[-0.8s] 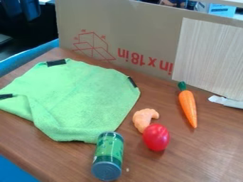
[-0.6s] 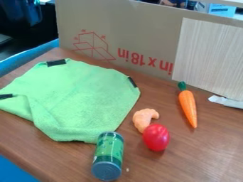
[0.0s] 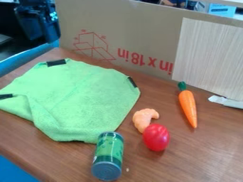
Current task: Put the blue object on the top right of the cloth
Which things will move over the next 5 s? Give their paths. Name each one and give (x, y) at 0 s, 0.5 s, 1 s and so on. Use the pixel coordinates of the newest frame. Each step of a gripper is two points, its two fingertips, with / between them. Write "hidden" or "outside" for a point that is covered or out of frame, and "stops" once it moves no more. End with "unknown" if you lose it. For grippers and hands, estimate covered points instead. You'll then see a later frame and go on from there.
green can with blue lid: (108, 156) (108, 156) (108, 156) (108, 156) (108, 156) (108, 156) (108, 156) (111, 155) (123, 152) (127, 151) (131, 150)
black robot gripper: (33, 40)/(51, 43) (70, 62)/(94, 63) (96, 78)/(128, 77) (89, 108)/(126, 112) (77, 123)/(115, 125) (66, 139)/(105, 138) (65, 146)/(103, 147) (66, 152)/(103, 154) (68, 154)/(105, 155) (72, 149)/(109, 148) (77, 144)/(114, 141)

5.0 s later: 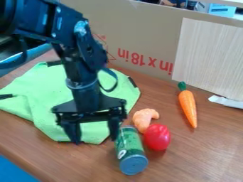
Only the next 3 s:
green can with blue lid: (131, 150) (124, 149) (118, 147) (113, 141) (116, 116) (119, 92) (120, 78)
black robot gripper: (77, 144)/(114, 141) (84, 147)/(120, 144) (91, 149)/(125, 148) (97, 146)/(130, 145) (101, 122)/(131, 120) (105, 97)/(132, 94) (108, 82)/(132, 78)

